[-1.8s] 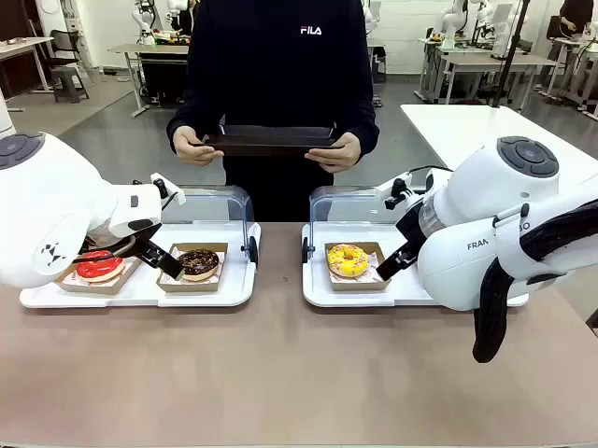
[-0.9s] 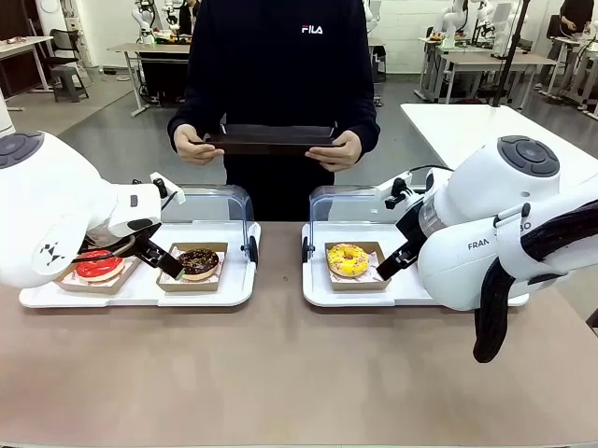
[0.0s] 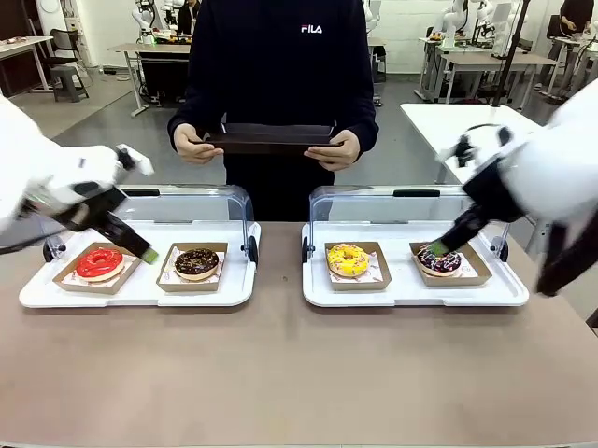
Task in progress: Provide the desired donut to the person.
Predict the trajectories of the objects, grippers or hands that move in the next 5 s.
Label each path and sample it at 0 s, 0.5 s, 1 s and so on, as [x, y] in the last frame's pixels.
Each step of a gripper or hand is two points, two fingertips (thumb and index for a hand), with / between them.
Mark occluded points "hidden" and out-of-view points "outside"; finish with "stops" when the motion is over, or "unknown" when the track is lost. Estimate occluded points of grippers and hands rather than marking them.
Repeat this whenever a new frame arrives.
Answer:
dark serving tray with handles: [270, 139] [268, 140] [267, 140] [267, 141] [267, 141] [267, 142] [267, 142] [265, 141] [260, 141] [254, 140] [263, 138]
left gripper: [155, 260]/[151, 246] [88, 241]/[80, 221] [42, 227]/[31, 203] [32, 220]/[21, 195] [27, 213]/[17, 188] [26, 208]/[15, 182] stops
right gripper: [432, 252]/[437, 239] [473, 227]/[482, 206] [505, 212]/[514, 187] [514, 210]/[521, 184] [514, 207]/[521, 179] stops
hand on the left: [202, 141]/[214, 147] [200, 142]/[212, 148] [199, 143]/[210, 150] [198, 144]/[211, 151] [199, 145]/[211, 152] [200, 146]/[211, 153] [199, 146]/[210, 152] [196, 144]/[207, 151] [190, 142]/[201, 149] [182, 139]/[193, 146] [189, 135]/[200, 141]
hand on the right: [330, 142]/[308, 149] [328, 144]/[306, 150] [326, 145]/[304, 152] [326, 146]/[304, 152] [326, 146]/[305, 152] [326, 146]/[305, 153] [325, 146]/[305, 152] [352, 152]/[343, 161] [397, 164]/[407, 175] [433, 172]/[459, 186] [434, 171]/[458, 186]

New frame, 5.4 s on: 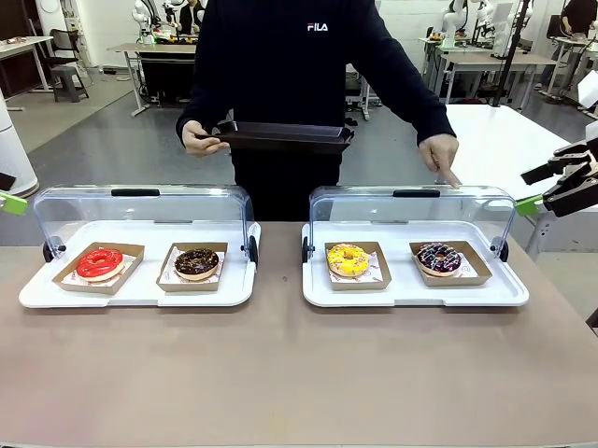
boxed dark donut with white stripes and sprinkles: [448, 263] [448, 263] [448, 263] [448, 263] [448, 263] [448, 263] [456, 264] [471, 256] [500, 220] [501, 198] [503, 194]
right gripper: [517, 208]/[523, 179] [506, 236]/[506, 204] [495, 263]/[490, 230] [484, 290]/[473, 255] [481, 289]/[472, 264] [477, 286]/[473, 273] [487, 283]/[486, 274] [508, 276]/[508, 266] [548, 246]/[548, 237] [552, 227]/[550, 219] [554, 225]/[552, 217]
hand on the right: [435, 170]/[458, 187] [435, 170]/[458, 186] [435, 169]/[458, 186] [435, 169]/[458, 186] [435, 169]/[457, 186] [435, 169]/[458, 187] [435, 169]/[459, 187] [422, 161]/[442, 178] [360, 134]/[365, 146] [336, 152]/[329, 163] [339, 150]/[332, 161]

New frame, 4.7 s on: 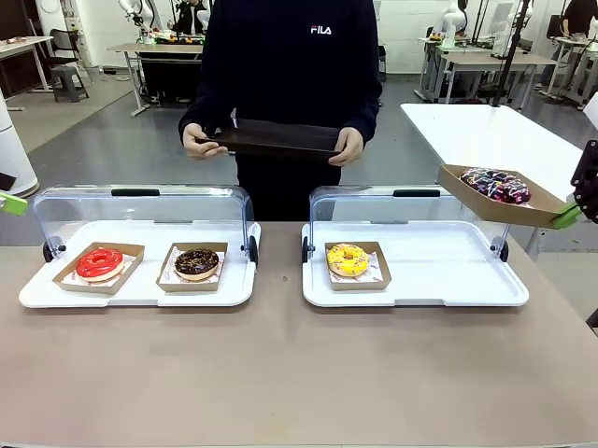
boxed dark donut with white stripes and sprinkles: [503, 195] [504, 194] [504, 194] [504, 194] [504, 194] [491, 186] [401, 156] [329, 147] [311, 152] stops
dark serving tray with handles: [277, 139] [278, 140] [276, 147] [274, 164] [273, 170] stops
right gripper: [554, 225]/[552, 217] [554, 225]/[552, 217] [554, 225]/[552, 217] [554, 225]/[552, 217] [554, 225]/[552, 217] [540, 215]/[538, 207] [440, 182]/[438, 173] [358, 170]/[356, 162] [336, 173]/[335, 166] stops
hand on the left: [207, 138]/[219, 146] [212, 139]/[222, 147] [215, 144]/[207, 152] [201, 155]/[195, 168] [188, 156]/[190, 174] [181, 156]/[190, 174] stops
hand on the right: [336, 150]/[329, 161] [341, 149]/[335, 161] [345, 142]/[351, 150] [355, 162]/[366, 174] [359, 169]/[372, 183] [360, 164]/[372, 183] [362, 162]/[372, 184] stops

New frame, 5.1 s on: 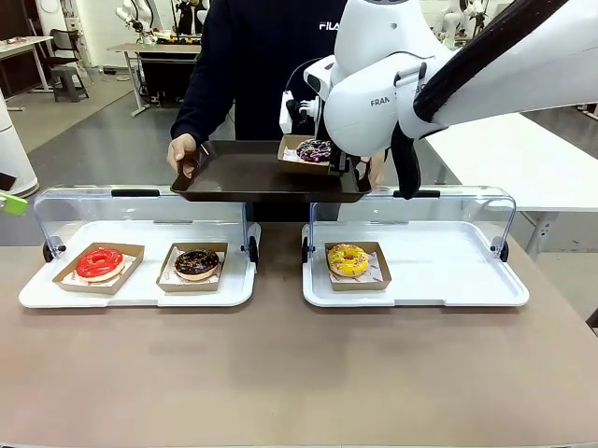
boxed dark donut with white stripes and sprinkles: [311, 155] [316, 164] [316, 164] [317, 155] [319, 140] [320, 144] stops
dark serving tray with handles: [273, 171] [273, 171] [273, 171] [276, 161] [281, 146] stops
right gripper: [334, 175]/[333, 168] [341, 181]/[340, 174] [341, 182]/[339, 162] [341, 184]/[338, 157] [341, 184]/[338, 157] [341, 184]/[338, 157] [353, 173]/[348, 142] [419, 178]/[413, 147] [486, 184]/[479, 151] [504, 184]/[499, 153] [508, 183]/[505, 153]
hand on the left: [178, 158]/[190, 175] [178, 158]/[190, 175] [178, 158]/[190, 175] [186, 150]/[196, 165] [202, 135]/[208, 146] [220, 145]/[214, 154] stops
hand on the right: [364, 161]/[372, 184] [364, 161]/[372, 184] [364, 160]/[372, 183] [363, 151]/[368, 171] [363, 147]/[357, 163] [357, 150]/[356, 164] [345, 151]/[355, 163] [343, 148]/[355, 164] [341, 145]/[354, 165] stops

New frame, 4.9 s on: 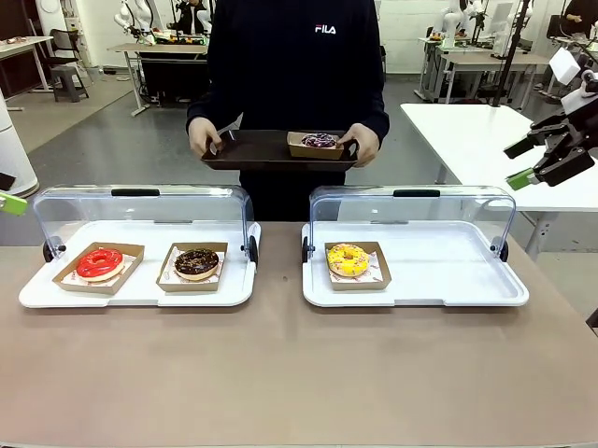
left gripper: [25, 208]/[14, 182] [25, 208]/[14, 182] [25, 208]/[14, 182] [25, 208]/[14, 182] [25, 208]/[14, 182] [25, 208]/[14, 182] [25, 208]/[14, 182] [25, 208]/[14, 182] [25, 208]/[14, 182] [25, 208]/[14, 182] [20, 245]/[19, 214]
right gripper: [508, 184]/[505, 154] [507, 180]/[505, 149] [505, 177]/[503, 145] [503, 175]/[501, 143] [501, 173]/[499, 142] stops
hand on the left: [220, 143]/[214, 153] [220, 142]/[214, 153] [220, 142]/[215, 153] [216, 148]/[208, 158] [207, 157]/[197, 169] [201, 165]/[189, 178] [202, 162]/[189, 181] [204, 159]/[189, 184] [205, 157]/[190, 186] [206, 157]/[194, 184] [206, 157]/[196, 185]
hand on the right: [338, 143]/[353, 164] [339, 141]/[353, 164] [340, 139]/[354, 164] [343, 138]/[356, 161] [347, 138]/[358, 157] [351, 139]/[361, 153] [352, 139]/[361, 153] [353, 138]/[362, 154] [352, 138]/[362, 154] [346, 137]/[358, 152] [344, 136]/[358, 152]

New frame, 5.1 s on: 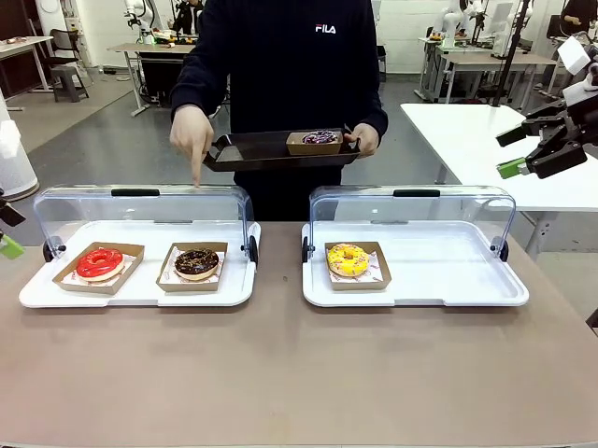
boxed chocolate donut with yellow sprinkles: [193, 267] [193, 267] [193, 267] [193, 267] [193, 267] [194, 266] [196, 265] [197, 264] [196, 261] [186, 256] [177, 251]
left gripper: [19, 255]/[21, 222] [76, 292]/[89, 259] [80, 293]/[95, 260] [122, 293]/[133, 260] [156, 294]/[165, 260] [164, 292]/[172, 264] [166, 289]/[173, 270] [169, 287]/[174, 275] [172, 284]/[175, 274] [158, 280]/[161, 272] [144, 277]/[147, 269]
hand on the left: [206, 157]/[196, 186] [206, 156]/[199, 186] [206, 156]/[200, 186] [205, 156]/[199, 186] [205, 156]/[199, 186] [207, 156]/[200, 187] [208, 156]/[201, 187] [209, 156]/[202, 187] [217, 163]/[202, 185] stops

